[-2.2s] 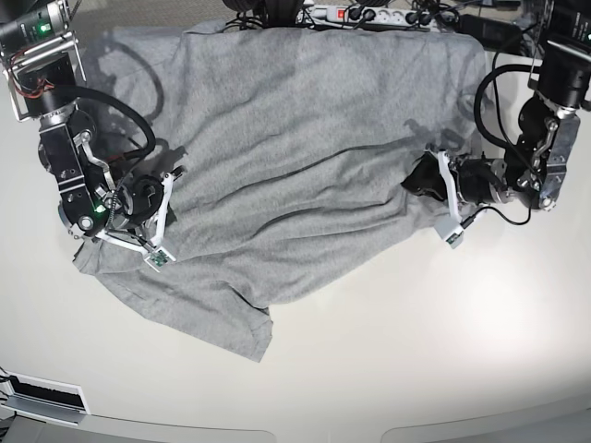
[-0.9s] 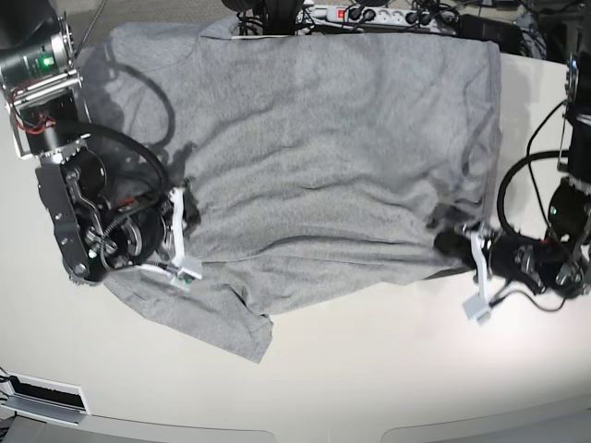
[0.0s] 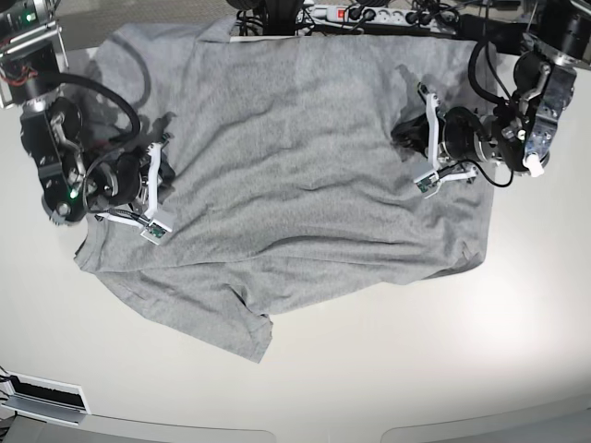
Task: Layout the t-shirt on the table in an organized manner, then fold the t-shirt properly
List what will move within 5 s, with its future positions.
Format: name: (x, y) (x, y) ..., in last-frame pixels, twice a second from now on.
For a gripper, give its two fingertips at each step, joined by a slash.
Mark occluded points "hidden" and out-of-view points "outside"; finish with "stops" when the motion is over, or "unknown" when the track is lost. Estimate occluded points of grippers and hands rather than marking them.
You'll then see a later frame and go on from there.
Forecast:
grey t-shirt: (275, 168) (264, 194) (278, 200) (279, 201) (280, 201) (280, 201) (281, 201) (283, 198) (279, 195) (279, 195) (282, 190)
robot's left gripper: (408, 131)/(408, 131) (417, 199)/(416, 199) (453, 223)/(453, 223) (491, 226)/(491, 225) (554, 158)/(554, 158) (495, 108)/(483, 114) (449, 115)/(440, 117) (505, 127)/(504, 128) (509, 132)/(508, 132) (509, 131)/(508, 131) (508, 125)/(507, 125)
robot's right gripper: (167, 162)/(167, 163) (162, 196)/(161, 197) (155, 236)/(154, 236) (148, 220)/(147, 221) (151, 185)/(151, 186) (170, 185)/(169, 186) (167, 174)/(167, 175) (121, 163)/(119, 164) (127, 110)/(98, 114) (143, 107)/(123, 107) (132, 106)/(131, 107)

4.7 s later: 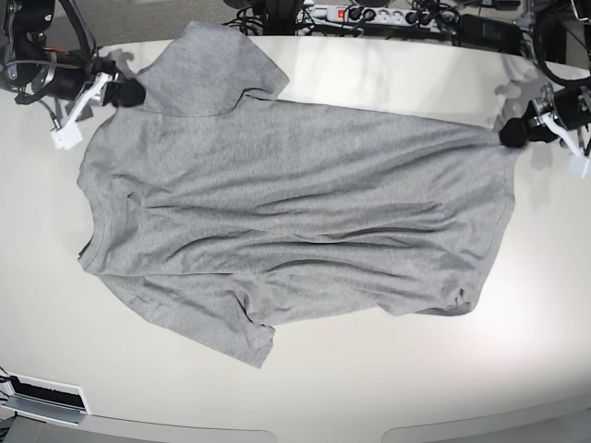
grey t-shirt: (279, 195) (284, 187) (289, 169) (291, 156) (290, 146) (279, 159) (271, 172) stops
robot's left gripper: (509, 132)/(508, 132) (524, 118)/(523, 118) (517, 62)/(516, 61) (535, 60)/(534, 59) (534, 33)/(533, 32) (533, 101)/(532, 100) (504, 116)/(503, 115) (514, 132)/(513, 130) (529, 145)/(505, 127) stops
robot's right gripper: (144, 97)/(136, 97) (127, 94)/(125, 95) (117, 50)/(115, 52) (94, 39)/(92, 41) (94, 24)/(92, 25) (97, 75)/(95, 77) (92, 118)/(90, 119) (100, 132)/(98, 134) (113, 133)/(87, 149) (125, 70)/(100, 85) (148, 63)/(123, 70)

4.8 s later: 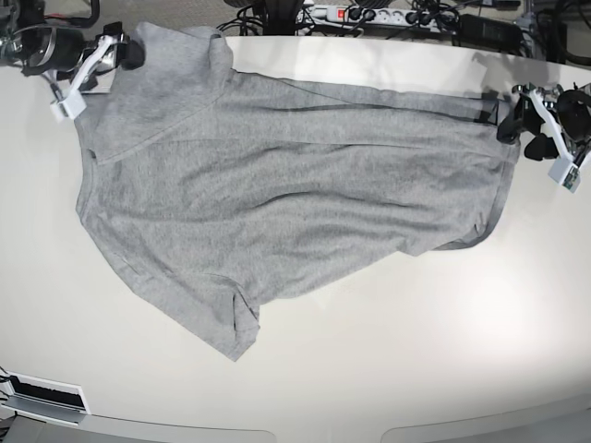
grey t-shirt: (270, 174) (270, 174) (271, 175) (275, 182) stops
robot's left gripper: (531, 146)/(507, 130) (530, 146)/(505, 129) (530, 145)/(505, 128) (530, 143)/(505, 127) (530, 142)/(506, 125) (536, 151)/(512, 134) (528, 148)/(527, 148) (522, 129)/(522, 129) (489, 128)/(489, 127) (464, 119)/(464, 119) (467, 124)/(467, 123)
robot's right gripper: (145, 63)/(118, 72) (152, 64)/(137, 69) (158, 84)/(157, 85) (153, 144)/(152, 145) (139, 200)/(138, 201) (142, 202)/(111, 215) (121, 172)/(120, 173) (111, 125)/(110, 126) (123, 144)/(122, 144) (137, 141)/(136, 141) (136, 129)/(135, 130)

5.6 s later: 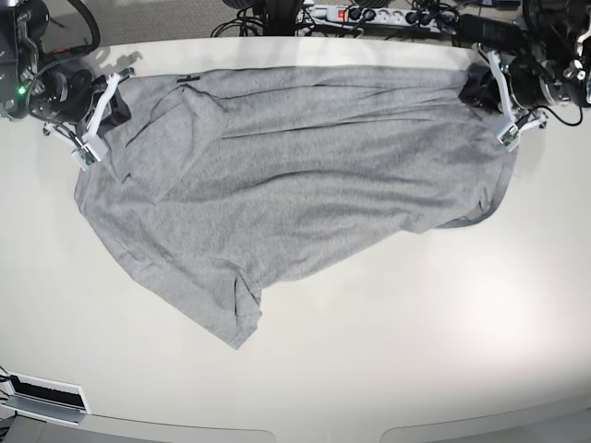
grey t-shirt: (274, 168) (266, 151) (260, 136) (260, 136) (260, 136) (260, 136) (261, 136) (260, 136) (260, 136) (265, 133) (273, 129)
robot's left gripper: (472, 80)/(472, 80) (470, 69)/(470, 69) (486, 93)/(486, 93) (496, 146)/(495, 146) (526, 154)/(526, 154) (519, 147)/(519, 147) (516, 144)/(516, 144) (516, 145)/(516, 144) (517, 149)/(516, 149) (525, 199)/(525, 199) (529, 207)/(529, 207)
robot's right gripper: (131, 90)/(130, 91) (127, 63)/(126, 64) (121, 69)/(115, 73) (122, 159)/(97, 176) (103, 248)/(79, 255) (116, 241)/(97, 239) (136, 245)/(116, 243) (126, 238)/(113, 237) (122, 263)/(120, 264) (135, 222)/(133, 224) (105, 221)/(103, 223)

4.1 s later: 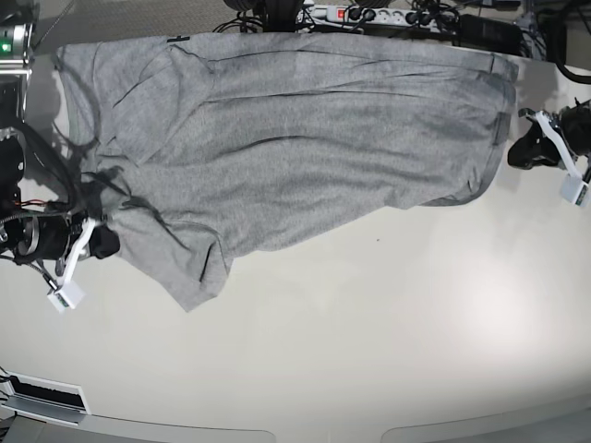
grey t-shirt: (260, 136) (267, 132) (275, 128) (281, 125) (285, 125) (289, 132) (305, 145) (317, 147) (312, 142) (312, 137) (310, 130)
robot's left gripper: (517, 155)/(517, 155) (529, 206)/(529, 205) (530, 207)/(530, 207) (540, 222)/(515, 213) (489, 207)/(467, 201) (476, 217)/(475, 217) (525, 253)/(524, 253) (546, 227)/(545, 227) (544, 224)/(543, 224) (561, 230)/(560, 230) (551, 198)/(550, 198)
robot's right gripper: (123, 248)/(121, 249) (128, 234)/(126, 236) (109, 205)/(107, 207) (116, 176)/(114, 178) (128, 173)/(126, 175) (130, 177)/(127, 179) (130, 178)/(128, 180) (130, 178)/(128, 180) (125, 177)/(122, 179) (108, 180)/(106, 182) (101, 152)/(99, 154)

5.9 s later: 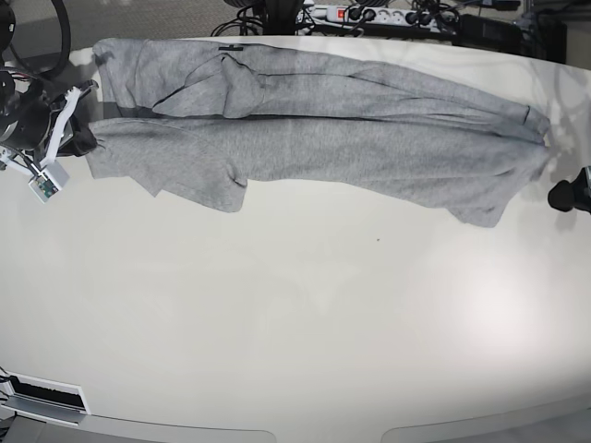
grey t-shirt: (307, 126) (310, 128) (312, 130) (320, 138) (323, 139) (324, 140) (328, 143) (328, 143) (328, 143) (328, 143) (322, 145)
robot's left gripper: (571, 191)/(554, 192) (530, 217)/(510, 217) (496, 212)/(495, 212) (526, 248)/(525, 248) (539, 240)/(538, 240) (548, 234)/(531, 233) (544, 238)/(527, 237) (538, 236)/(521, 235) (538, 236)/(521, 235) (538, 236)/(521, 235) (536, 226)/(519, 224)
robot's right gripper: (99, 146)/(96, 147) (104, 149)/(102, 151) (104, 149)/(102, 151) (106, 152)/(104, 154) (112, 149)/(110, 150) (119, 136)/(84, 162) (152, 192)/(123, 203) (192, 180)/(166, 188) (204, 180)/(184, 190) (193, 192)/(185, 195) (204, 195)/(202, 197)

